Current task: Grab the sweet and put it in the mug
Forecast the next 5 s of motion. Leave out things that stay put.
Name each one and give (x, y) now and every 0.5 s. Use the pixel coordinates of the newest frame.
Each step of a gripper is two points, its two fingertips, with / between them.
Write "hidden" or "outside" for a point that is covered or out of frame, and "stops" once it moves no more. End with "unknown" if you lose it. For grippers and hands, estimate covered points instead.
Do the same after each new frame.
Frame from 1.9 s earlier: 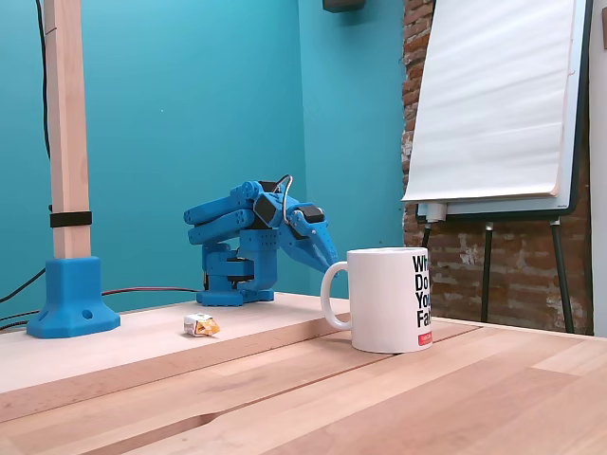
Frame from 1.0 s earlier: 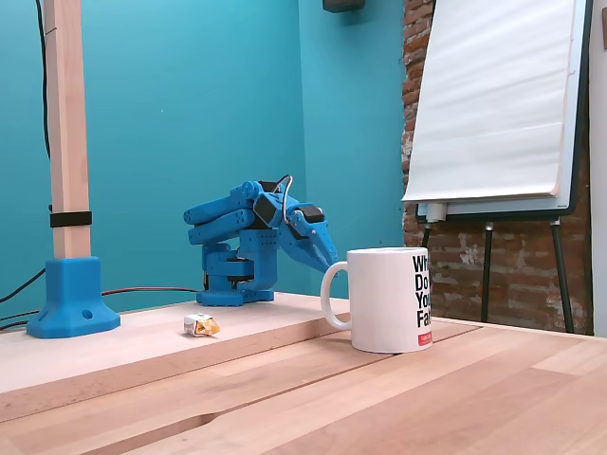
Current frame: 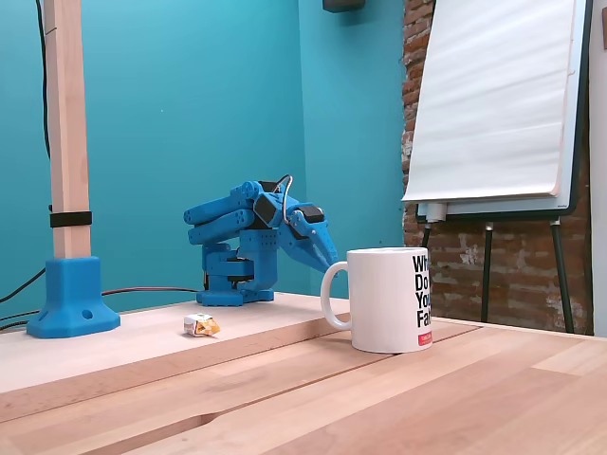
blue robot gripper: (337, 278)/(340, 275) (337, 278)/(340, 275) (337, 278)/(340, 275) (337, 278)/(340, 275) (337, 278)/(340, 275) (337, 278)/(340, 275) (337, 278)/(340, 275) (337, 278)/(340, 275) (325, 227)/(327, 224) (317, 193)/(320, 189) (324, 202)/(327, 198)

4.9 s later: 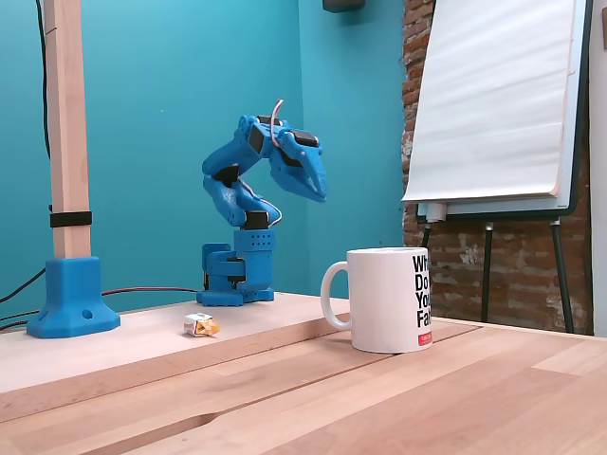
blue robot gripper: (322, 202)/(325, 198) (332, 203)/(336, 199) (340, 204)/(344, 200) (338, 205)/(341, 201) (300, 221)/(305, 218) (238, 246)/(244, 245) (215, 263)/(237, 261) (196, 276)/(229, 273) (175, 290)/(207, 289) (170, 310)/(203, 309) (185, 317)/(217, 314)

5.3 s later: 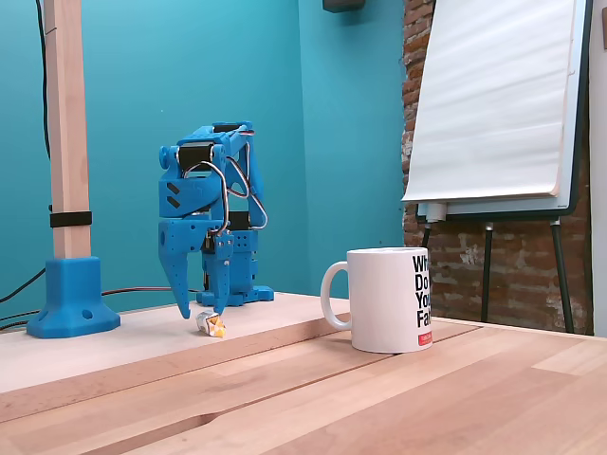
wrapped sweet: (211, 324) (211, 324) (210, 324) (208, 325) (234, 265) (302, 230) (358, 233) (389, 238) hidden hidden hidden
blue robot gripper: (187, 318)/(218, 315) (189, 325)/(221, 320) (191, 330)/(223, 323) (191, 331)/(215, 324) (219, 273)/(245, 269) (290, 237)/(315, 231) (348, 244)/(371, 237) (377, 248)/(402, 241) (378, 245)/(400, 239) (368, 227)/(373, 223) (335, 222)/(339, 218)

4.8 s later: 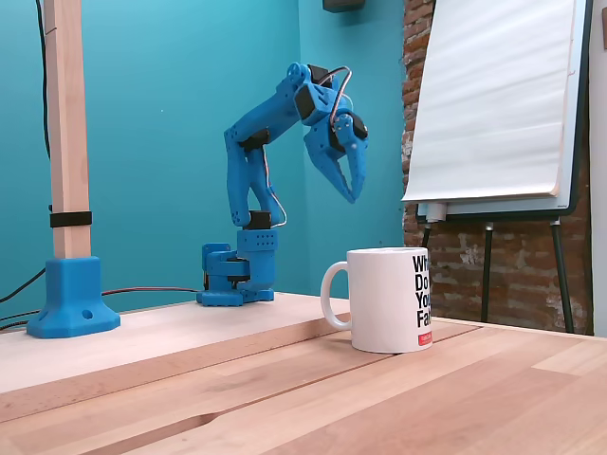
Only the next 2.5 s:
blue robot gripper: (352, 203)/(356, 198) (303, 262)/(307, 259) (305, 291)/(311, 288) stops

